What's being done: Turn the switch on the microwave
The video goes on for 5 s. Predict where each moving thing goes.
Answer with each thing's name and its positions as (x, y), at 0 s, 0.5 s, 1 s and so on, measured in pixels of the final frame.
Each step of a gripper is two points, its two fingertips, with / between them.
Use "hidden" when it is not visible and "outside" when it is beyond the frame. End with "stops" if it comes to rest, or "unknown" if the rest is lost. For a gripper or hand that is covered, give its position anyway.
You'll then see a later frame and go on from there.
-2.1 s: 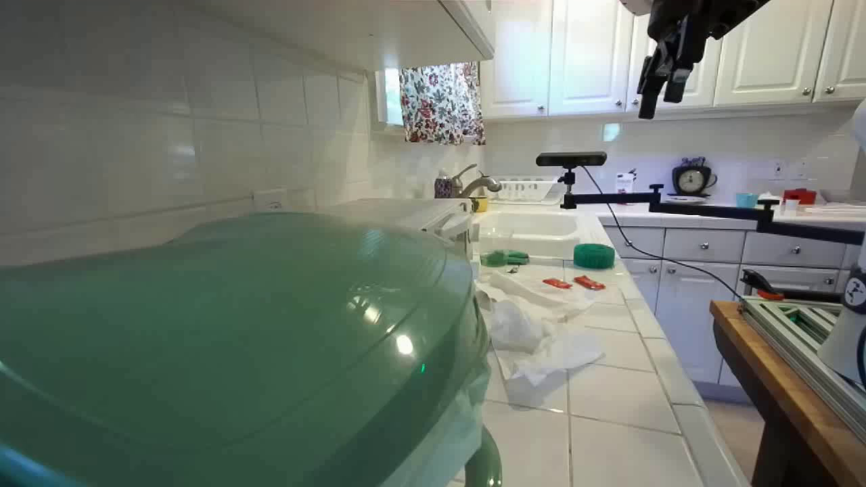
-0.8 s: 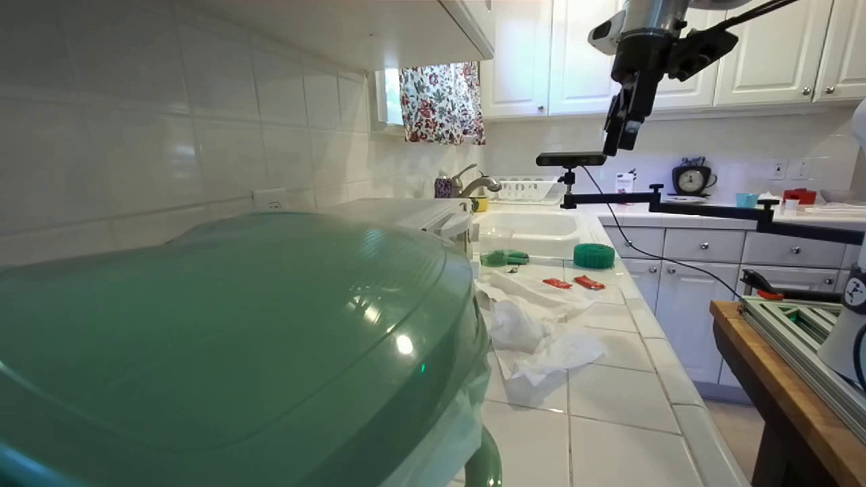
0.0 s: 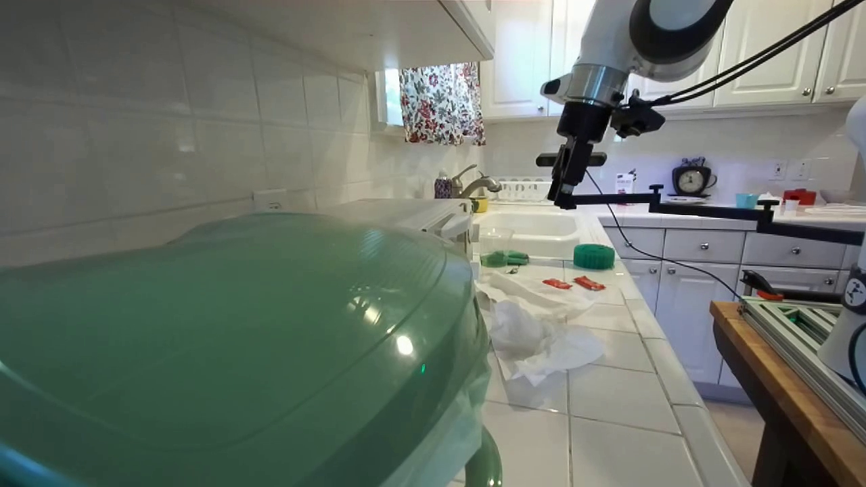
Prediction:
gripper: (553, 200)/(560, 206) (522, 213)/(527, 222) (521, 212)/(526, 222) (507, 221)/(508, 231) (498, 234)/(497, 244) (492, 253)/(491, 264) (477, 258)/(476, 267) (479, 264)/(478, 273) (476, 269)/(475, 276) stops

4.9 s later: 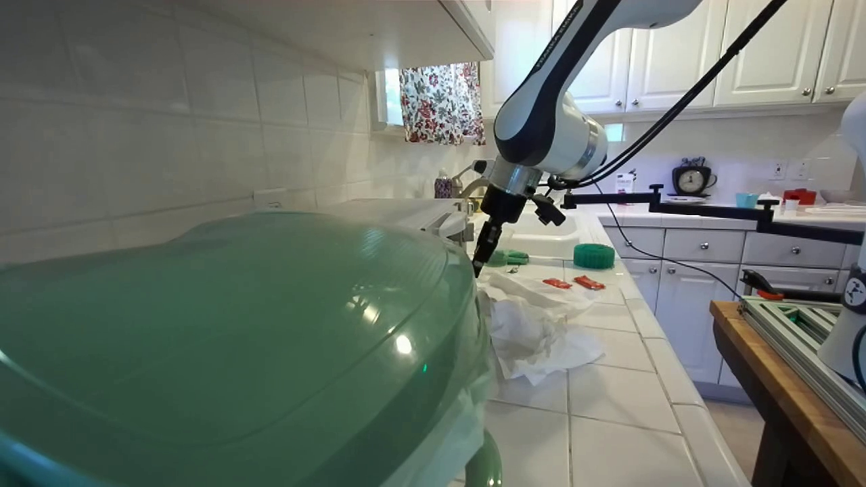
gripper: (473, 272)/(473, 274) (470, 275)/(470, 276) (472, 277)/(471, 278) (475, 279)/(475, 279) (477, 281)/(477, 280) (478, 282)/(477, 280) (477, 283)/(477, 280) (476, 284)/(478, 273) (493, 262)/(497, 258) (504, 235)/(503, 244) (514, 204)/(510, 218)

